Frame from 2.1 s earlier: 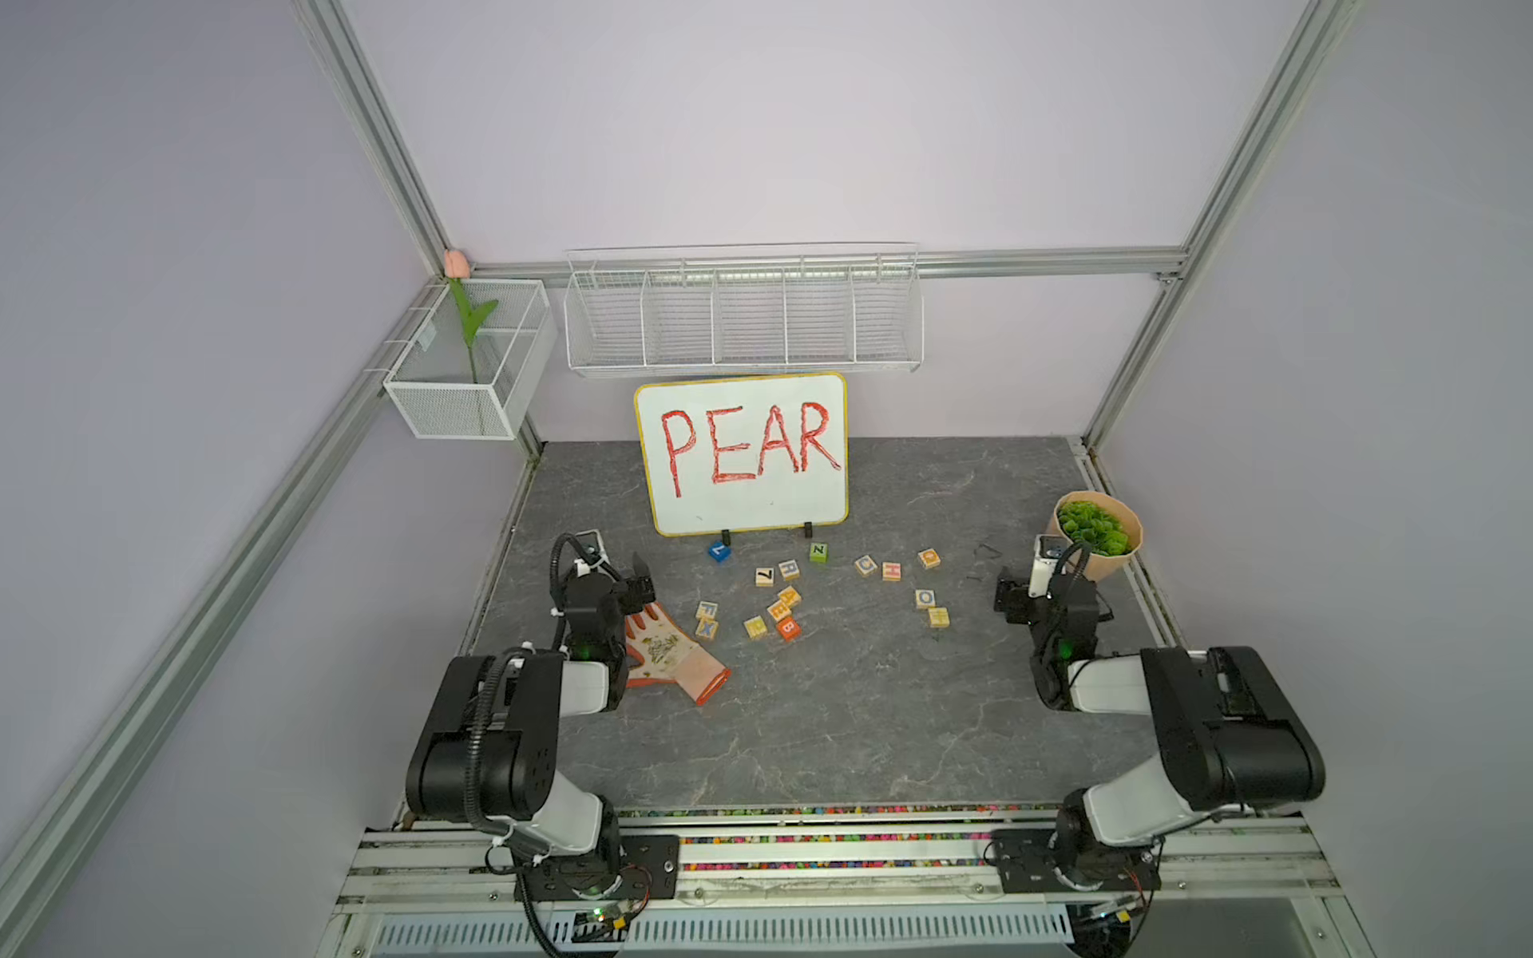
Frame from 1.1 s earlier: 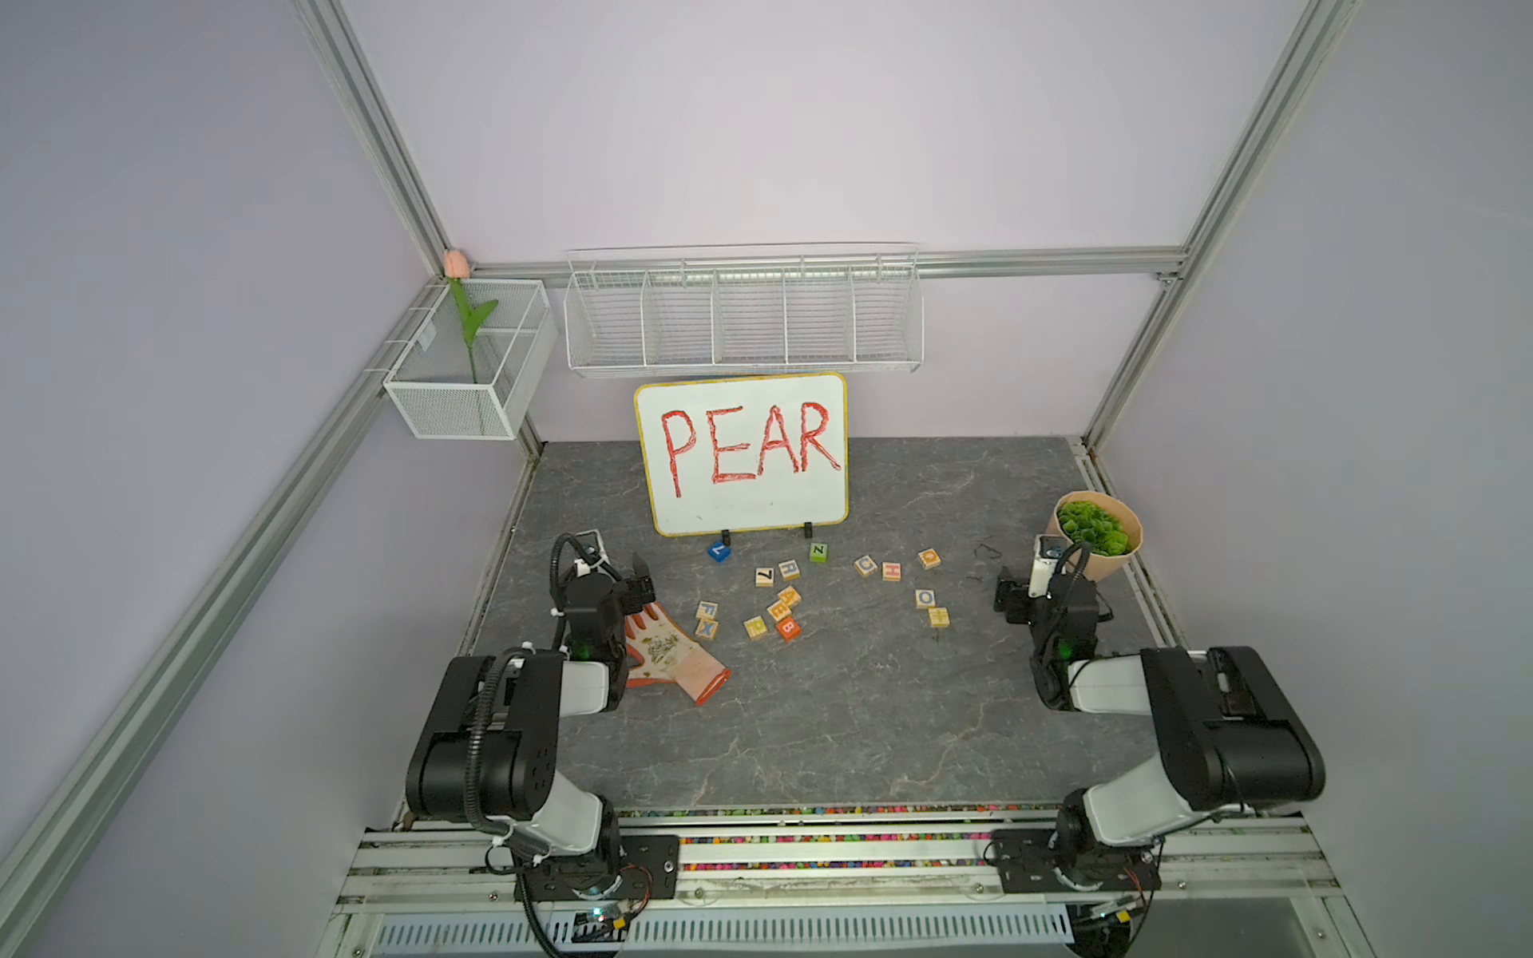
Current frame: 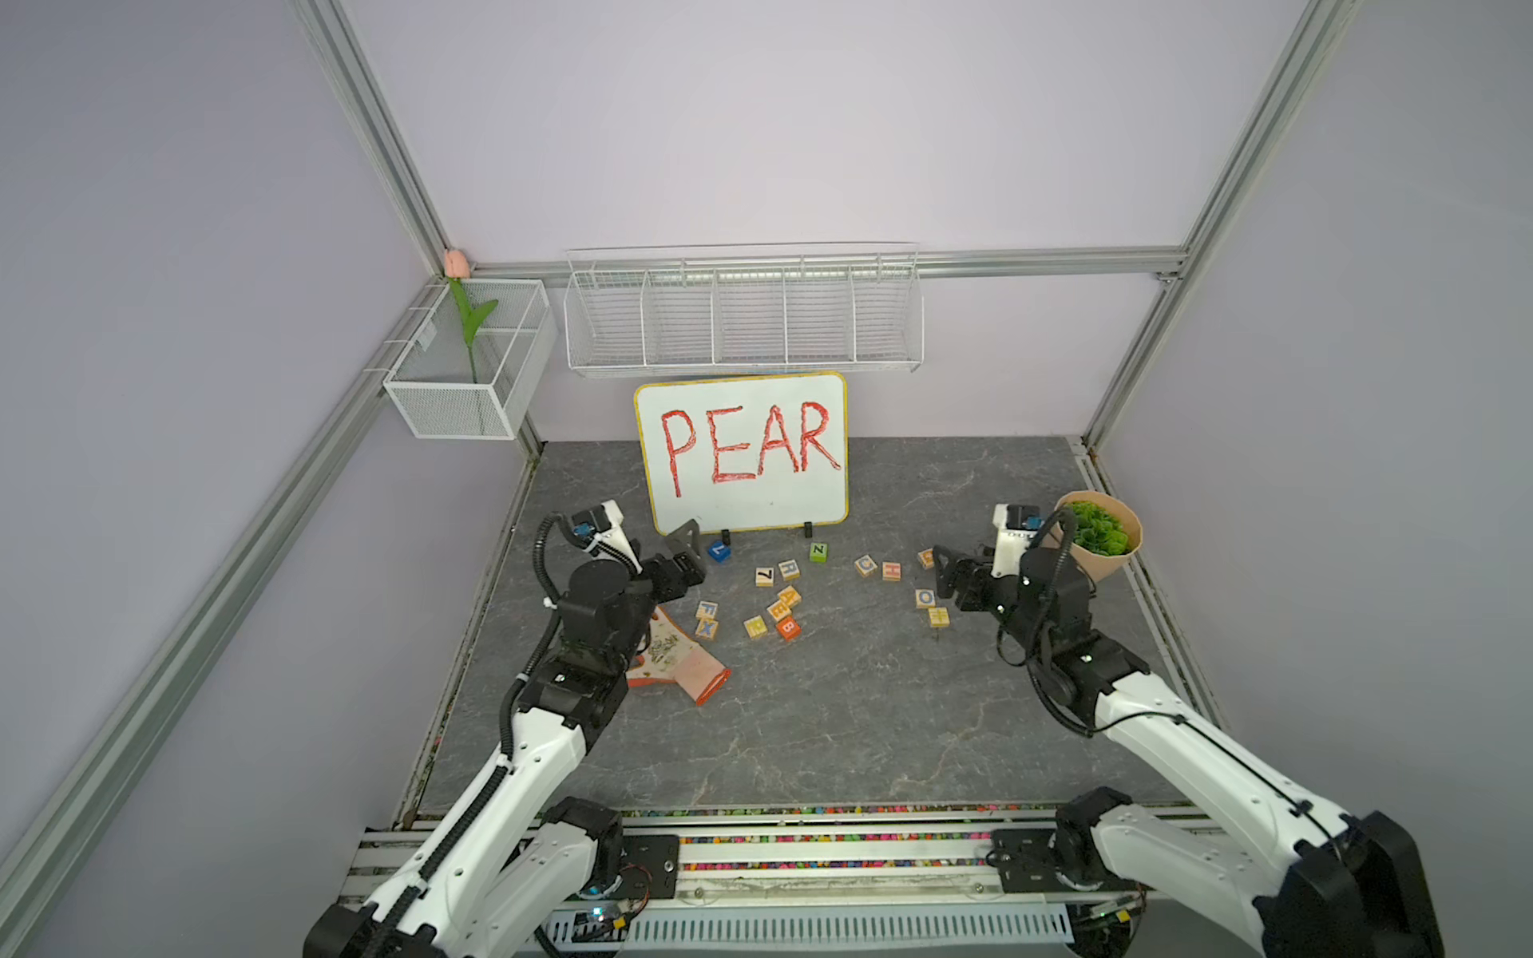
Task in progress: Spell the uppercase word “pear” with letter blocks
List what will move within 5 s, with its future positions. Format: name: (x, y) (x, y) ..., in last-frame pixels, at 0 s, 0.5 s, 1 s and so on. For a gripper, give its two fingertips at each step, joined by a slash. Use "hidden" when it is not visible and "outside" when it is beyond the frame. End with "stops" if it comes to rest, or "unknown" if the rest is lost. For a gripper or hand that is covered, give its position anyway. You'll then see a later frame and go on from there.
robot's left gripper: (639, 544)/(693, 525) (737, 587)/(782, 576) (736, 583)/(793, 593) (742, 623)/(790, 639) (748, 619)/(794, 635) (759, 634)/(801, 649) (756, 638)/(790, 649) (756, 639)/(780, 647) (752, 645)/(769, 649) (766, 682)/(783, 681) (759, 690)/(784, 689)
robot's right gripper: (939, 543)/(988, 546) (870, 577)/(914, 583) (900, 556)/(953, 568) (911, 554)/(967, 559) (909, 556)/(964, 561) (908, 559)/(963, 564) (908, 561)/(962, 568) (881, 573)/(932, 571) (838, 594)/(879, 577) (851, 592)/(894, 575) (860, 593)/(905, 577)

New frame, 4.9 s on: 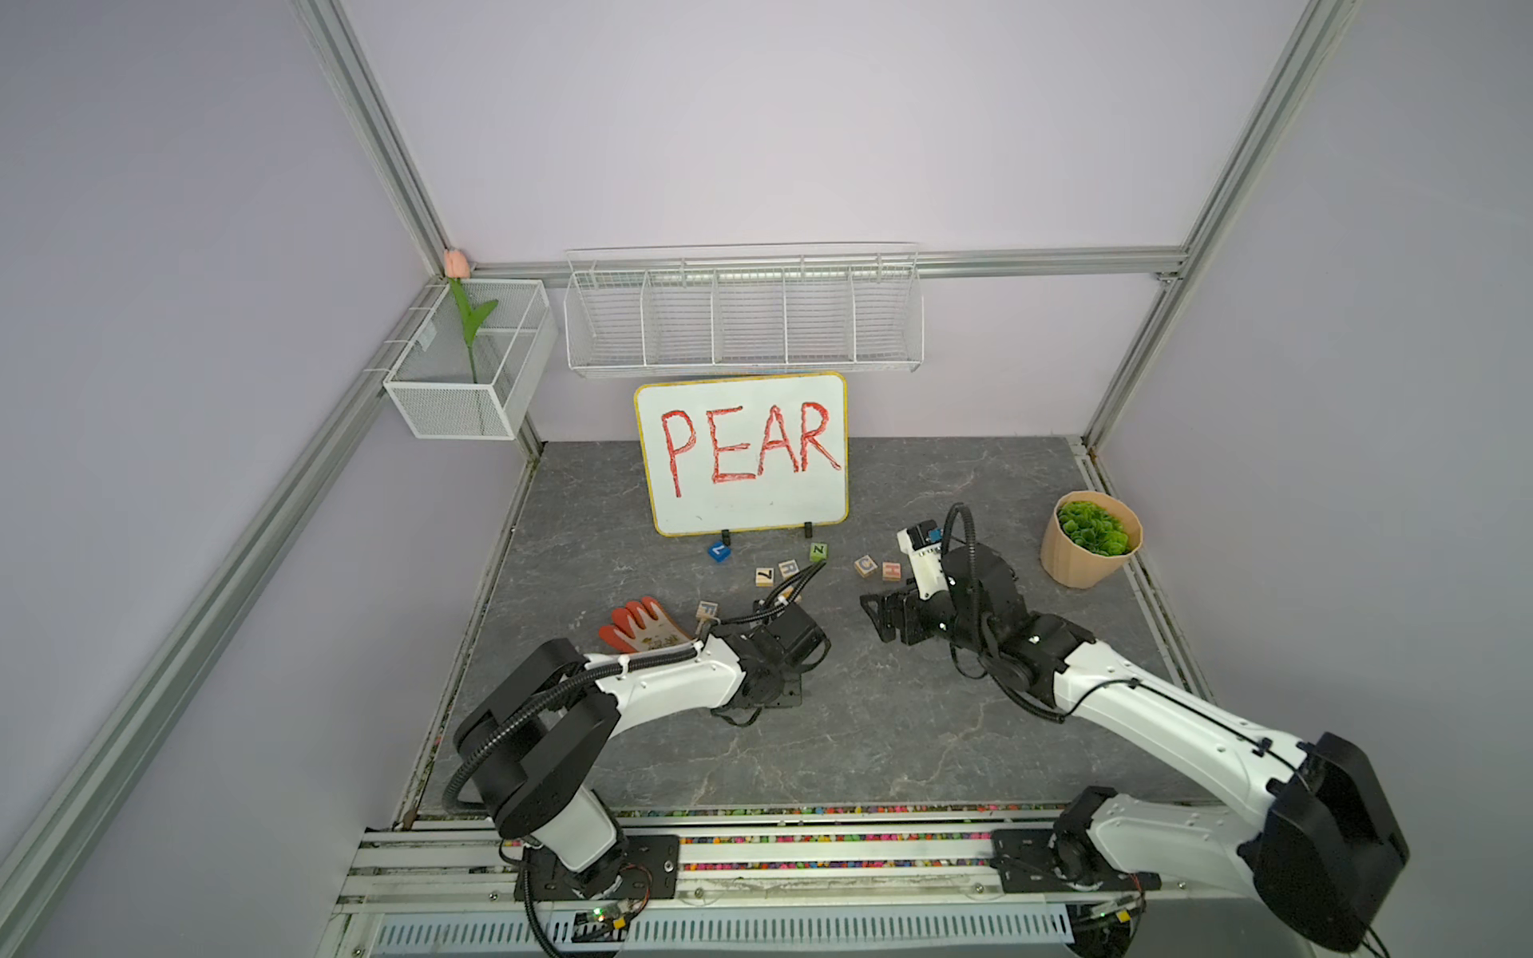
robot's left gripper: (763, 690)/(781, 689) (748, 671)/(791, 672) (756, 594)/(797, 609) (757, 595)/(792, 609) (762, 601)/(794, 613) (745, 605)/(773, 611) (749, 613)/(767, 616) (756, 607)/(773, 609) (789, 657)/(805, 656) (790, 682)/(806, 681) (789, 684)/(805, 684)
robot's right gripper: (860, 594)/(904, 578) (864, 588)/(910, 574) (877, 574)/(926, 565) (878, 573)/(928, 569) (879, 575)/(929, 570) (876, 575)/(926, 571) (871, 576)/(920, 572) (873, 575)/(922, 570) (886, 593)/(934, 586) (896, 620)/(942, 609) (899, 620)/(946, 610)

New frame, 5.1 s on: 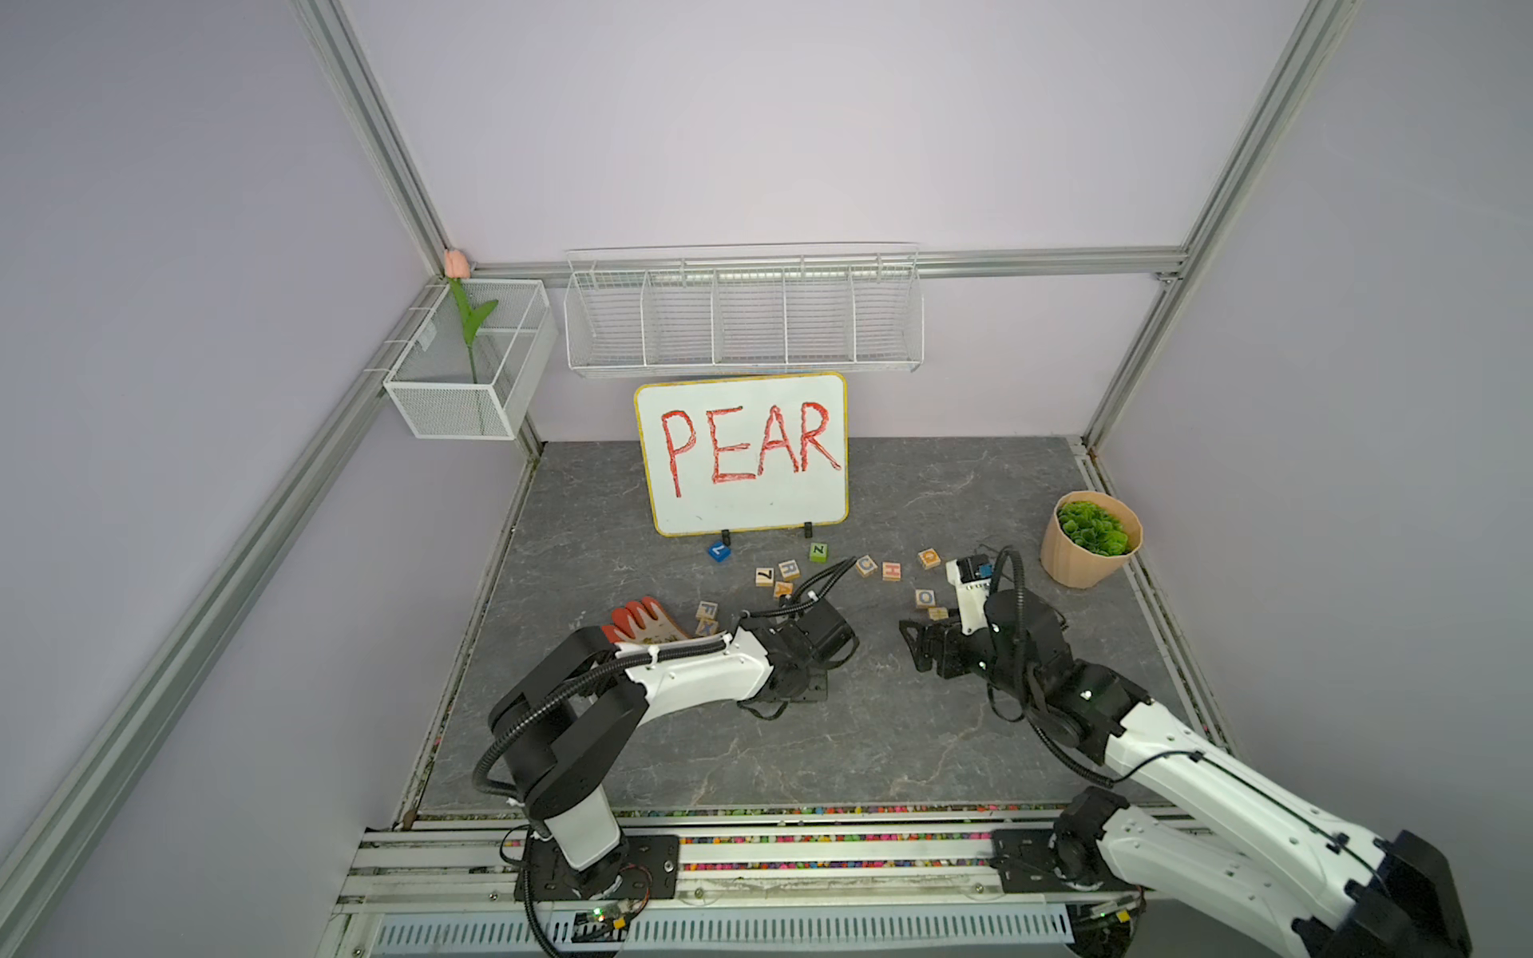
robot's left gripper: (789, 684)/(806, 683) (787, 684)/(808, 684) (786, 680)/(809, 679) (769, 598)/(801, 599) (760, 572)/(792, 578) (766, 580)/(799, 586) (771, 589)/(803, 593) (789, 604)/(820, 607) (794, 597)/(826, 603) (785, 581)/(816, 589) (788, 586)/(816, 594)
robot's right gripper: (899, 620)/(947, 610) (903, 622)/(951, 613) (904, 622)/(953, 613) (896, 600)/(946, 591) (876, 573)/(926, 565) stops

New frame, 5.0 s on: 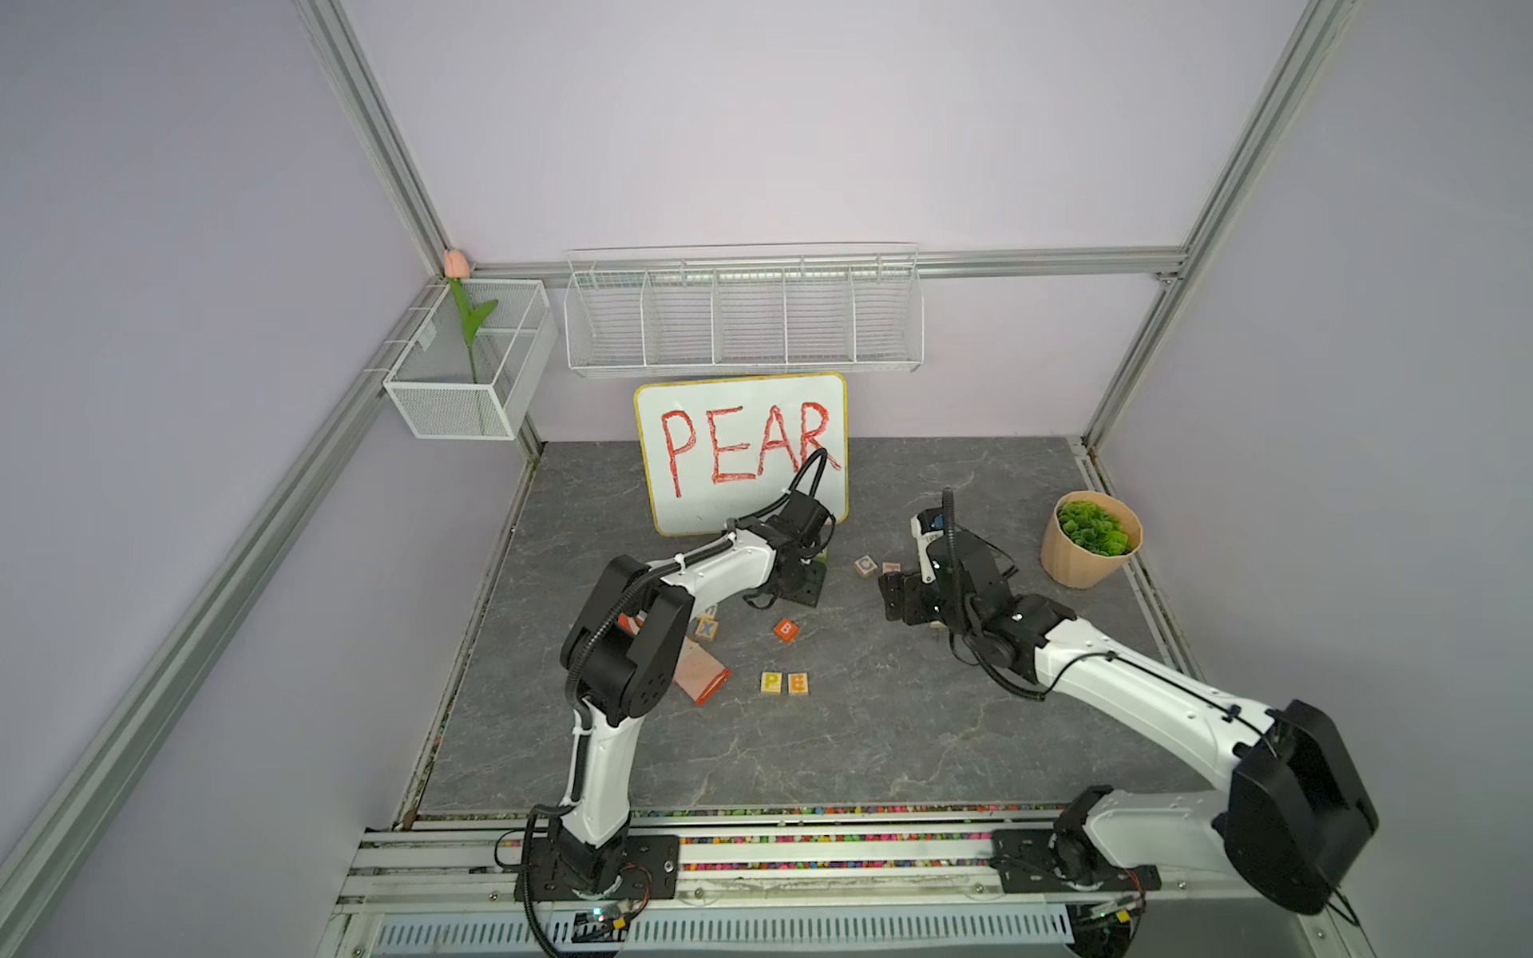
robot's left gripper: (788, 586)/(816, 594) (791, 589)/(811, 596) (791, 591)/(806, 595) (817, 626)/(834, 627) (814, 674)/(831, 674) (816, 678)/(833, 678) (815, 683)/(832, 683) (813, 684)/(833, 684) (811, 687)/(836, 688) (813, 681)/(839, 683) (825, 661)/(850, 664)
robot's right gripper: (878, 574)/(929, 566) (879, 574)/(930, 567) (880, 576)/(931, 569) (896, 593)/(947, 585) (902, 609)/(951, 599) (908, 613)/(957, 601) stops

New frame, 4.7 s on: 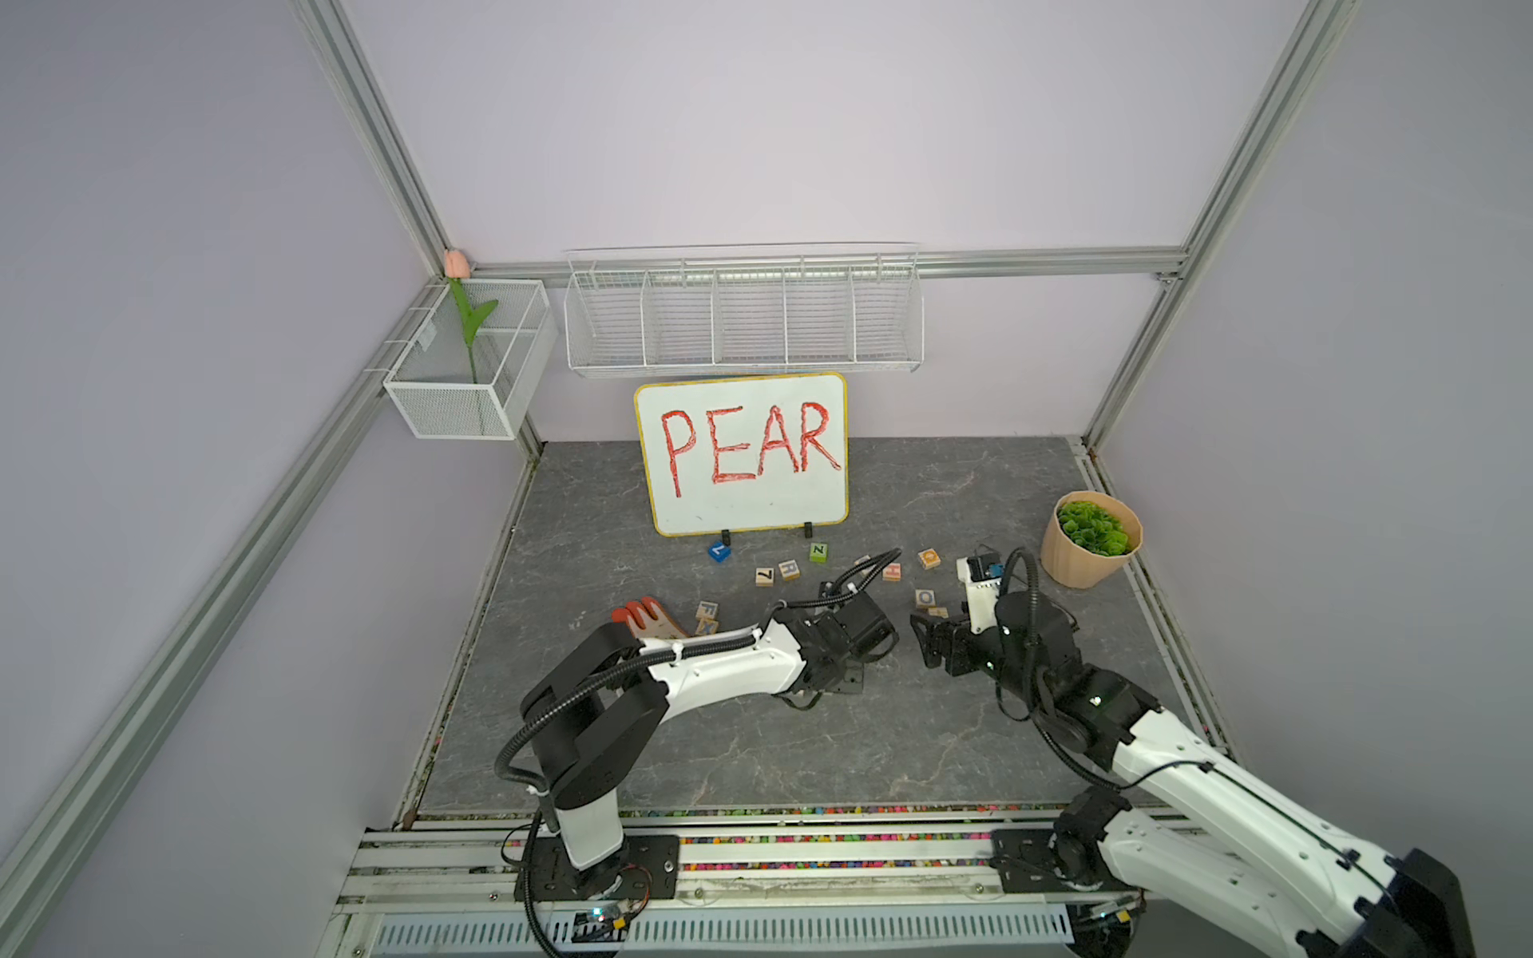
robot's left gripper: (820, 670)/(846, 672) (826, 664)/(850, 668) (828, 667)/(849, 671) (826, 670)/(845, 674) (822, 652)/(843, 657) (780, 568)/(804, 571) (780, 542)/(812, 550) (788, 553)/(818, 561) (791, 571)/(819, 579) (793, 585)/(818, 590) (796, 590)/(812, 594)
robot's right gripper: (912, 613)/(961, 603) (920, 615)/(971, 605) (924, 614)/(975, 604) (927, 615)/(980, 605) (930, 613)/(983, 603) (910, 589)/(963, 581) (897, 574)/(949, 565) stops

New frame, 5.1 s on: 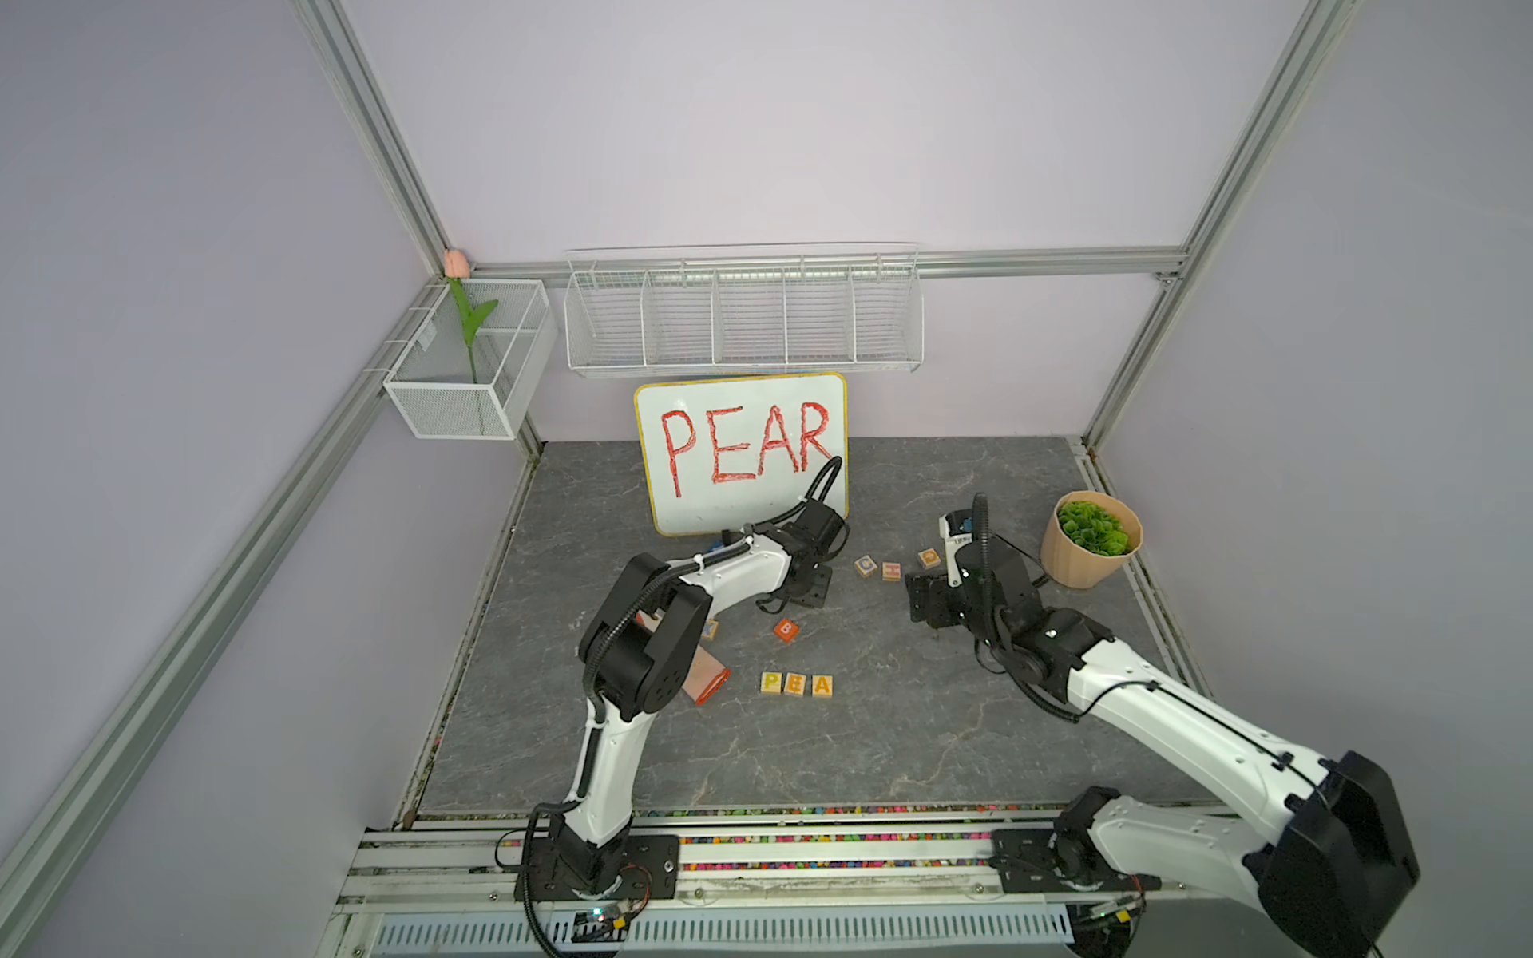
robot's left gripper: (795, 589)/(810, 593) (807, 583)/(823, 586) (847, 643)/(863, 647) (846, 670)/(863, 673) (844, 685)/(860, 688) (842, 689)/(858, 692) (840, 689)/(863, 693) (839, 688)/(866, 694) (843, 682)/(874, 691) (878, 686)/(909, 701) (877, 689)/(907, 703)
robot's right gripper: (907, 572)/(961, 565) (914, 579)/(968, 572) (927, 598)/(980, 591) (939, 610)/(992, 602) (937, 611)/(990, 603) (934, 613)/(986, 604) (934, 613)/(986, 604) (932, 614)/(984, 605) (934, 612)/(988, 604) (955, 612)/(1012, 610) (958, 611)/(1014, 610)

